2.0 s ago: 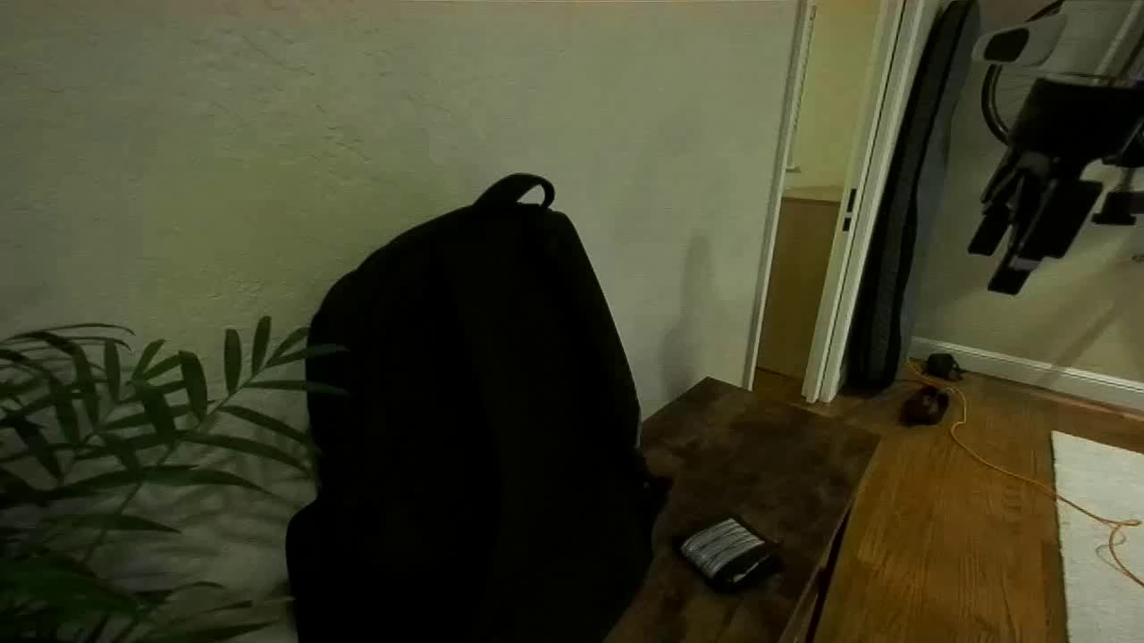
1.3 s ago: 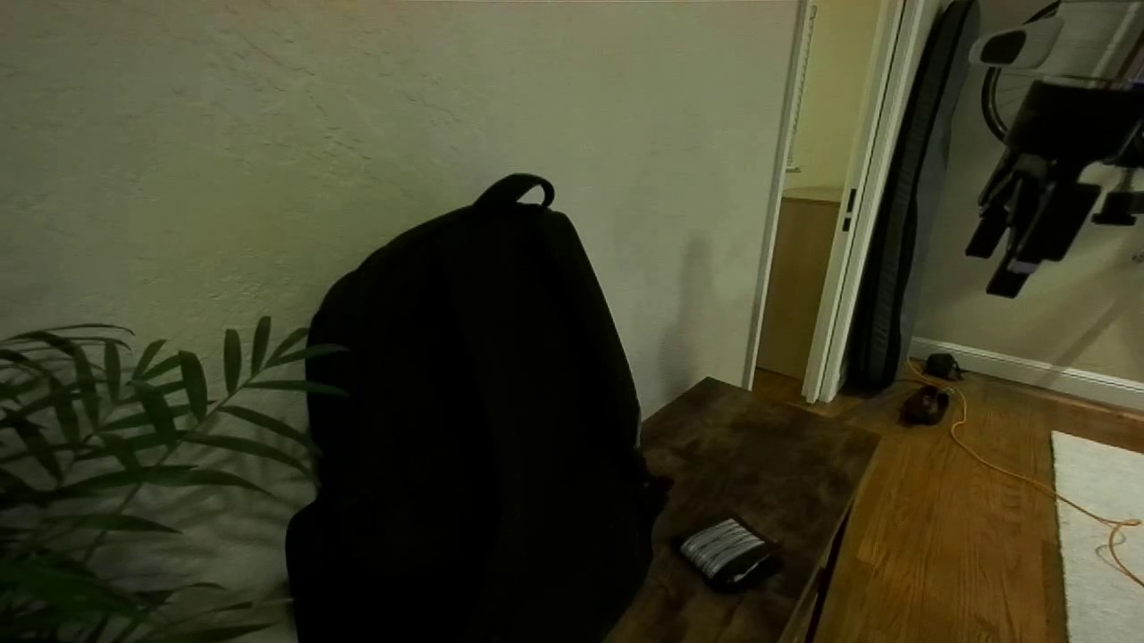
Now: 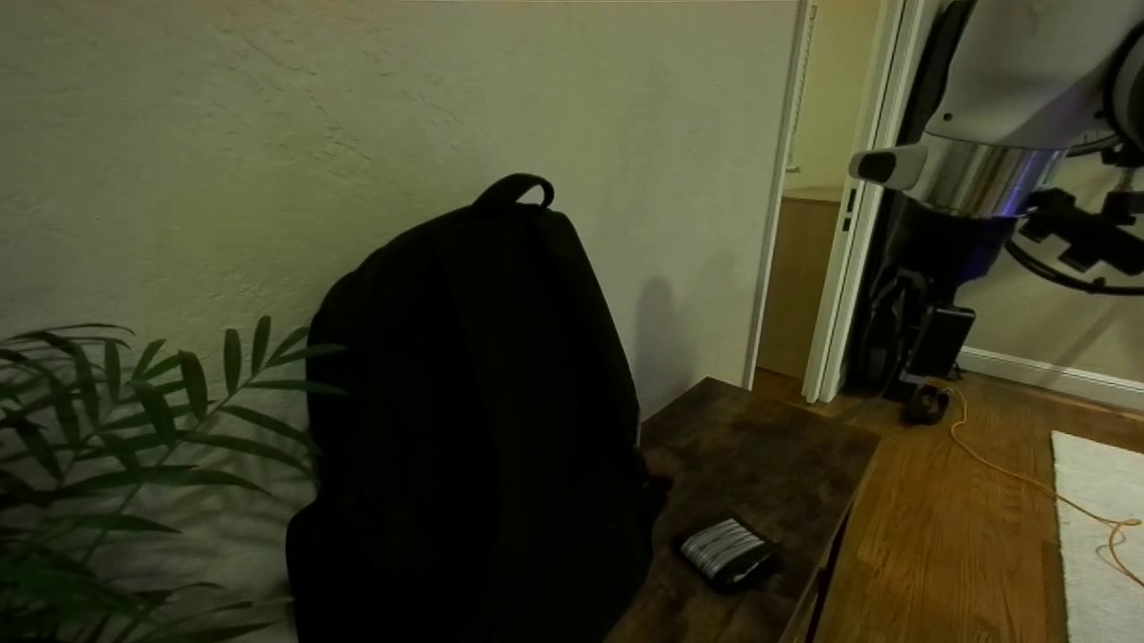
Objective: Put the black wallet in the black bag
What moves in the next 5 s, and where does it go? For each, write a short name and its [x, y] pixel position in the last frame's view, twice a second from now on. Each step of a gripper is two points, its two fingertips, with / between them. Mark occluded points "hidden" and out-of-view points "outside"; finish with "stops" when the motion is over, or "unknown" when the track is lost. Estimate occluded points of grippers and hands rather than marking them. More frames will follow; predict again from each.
gripper: [870, 344]/[891, 394] [839, 377]/[865, 431] [784, 431]/[822, 491] [768, 437]/[807, 496] [758, 443]/[804, 502] [742, 451]/[789, 507] [731, 472]/[776, 528] [721, 489]/[766, 545] [712, 502]/[758, 557] [713, 514]/[759, 570] [711, 527]/[742, 565]

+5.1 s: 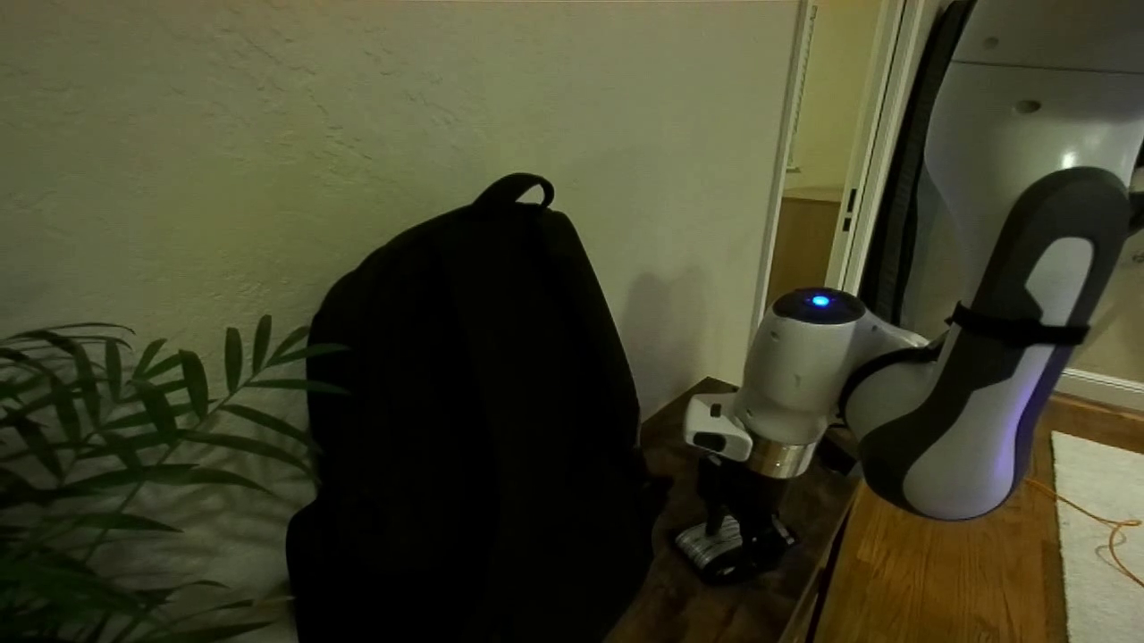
black striped wallet: [720, 548] [714, 540] [720, 545] [722, 533] [724, 521] [725, 510] [724, 510] [729, 513] stops
gripper: [711, 529]/[740, 564] [722, 542]/[728, 550] [729, 544]/[732, 547] [738, 513]/[740, 516] [722, 491]/[724, 493] [704, 480]/[705, 481] [704, 479]/[706, 481] [713, 483]/[715, 485] [713, 480]/[719, 487] [697, 448]/[722, 474] [708, 421]/[746, 454]

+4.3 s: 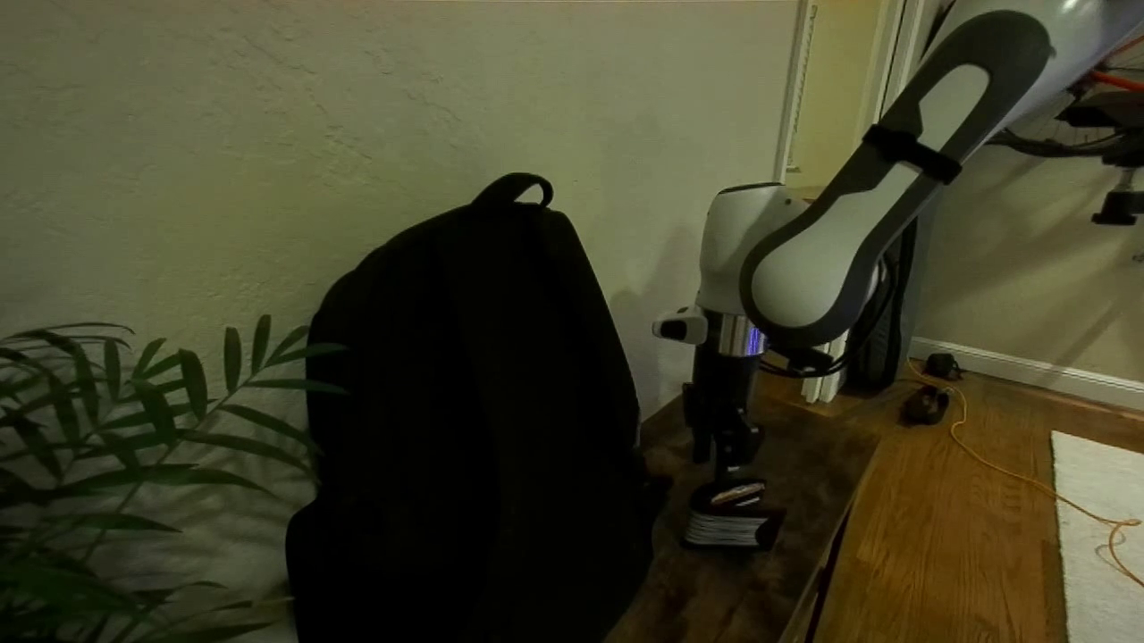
gripper: [702, 461]/[721, 481] [700, 426]/[737, 460] [711, 418]/[750, 453] [723, 439]/[763, 479] [723, 449]/[765, 493] [726, 459]/[767, 504] [720, 463]/[759, 509] [715, 472]/[751, 518] [716, 483]/[748, 528] [725, 501]/[741, 525] [729, 510]/[736, 520]

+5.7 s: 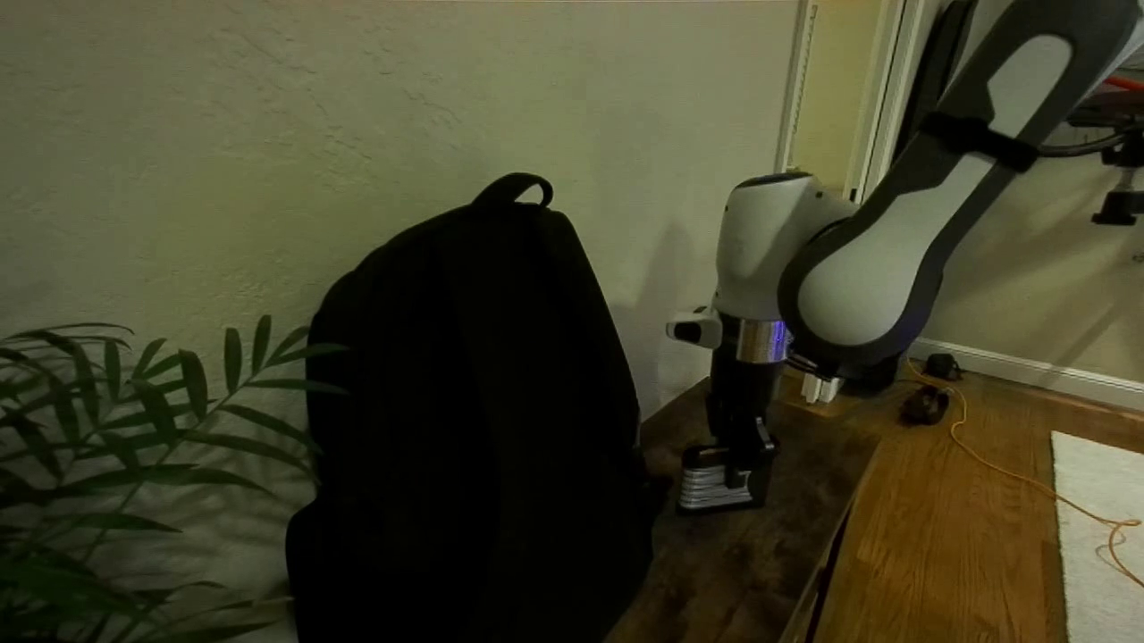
black striped wallet: [724, 479] [707, 418] [686, 355] [663, 294] [639, 258] [624, 242] [627, 246] [632, 250] [628, 258] [609, 266] [587, 273]
black backpack: [475, 443] [475, 443] [475, 443] [475, 443] [475, 443] [475, 443] [475, 443] [475, 443] [472, 443] [459, 445] [443, 447]
gripper: [726, 475]/[733, 485] [711, 416]/[719, 425] [692, 344]/[698, 353] [670, 293]/[675, 302] [640, 252]/[644, 262] [623, 240]/[626, 250] [629, 244]/[634, 253] [636, 247]/[641, 256] [632, 257]/[636, 267] [622, 267]/[627, 276] [595, 278]/[601, 288]

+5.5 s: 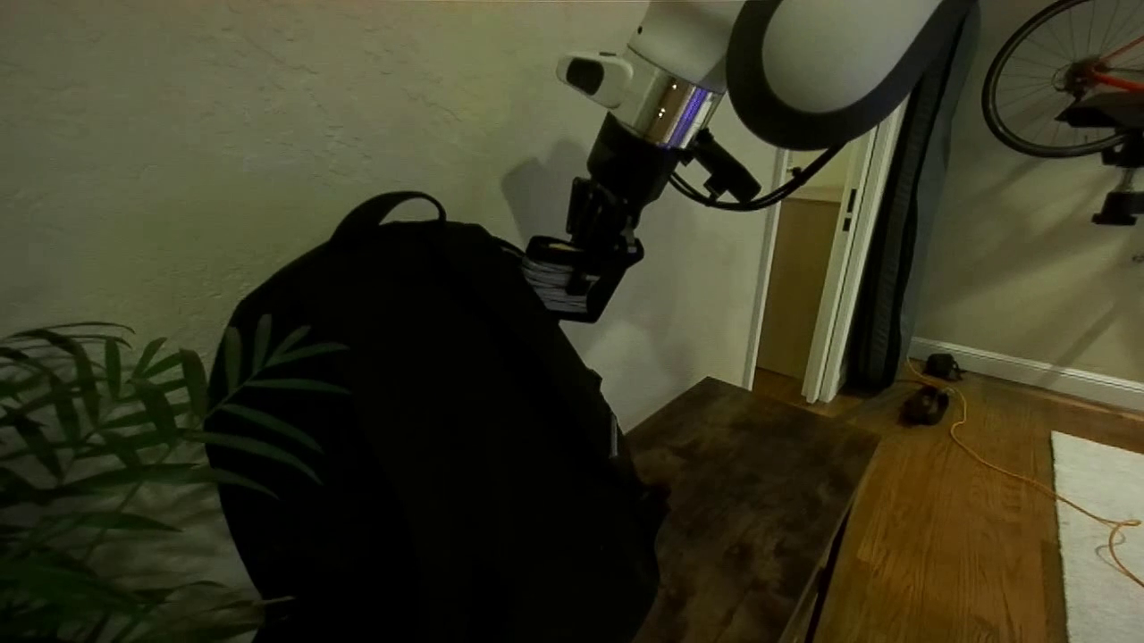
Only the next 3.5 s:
black striped wallet: [567, 280] [531, 268] [509, 261] hidden hidden hidden hidden hidden
black backpack: [429, 448] [425, 452] [416, 455] stops
gripper: [569, 279]/[574, 290] [530, 257]/[534, 268] [495, 288]/[498, 299] [473, 300]/[478, 320] [472, 275]/[484, 317] [521, 261]/[531, 304] [572, 251]/[580, 286] [648, 271]/[643, 302]

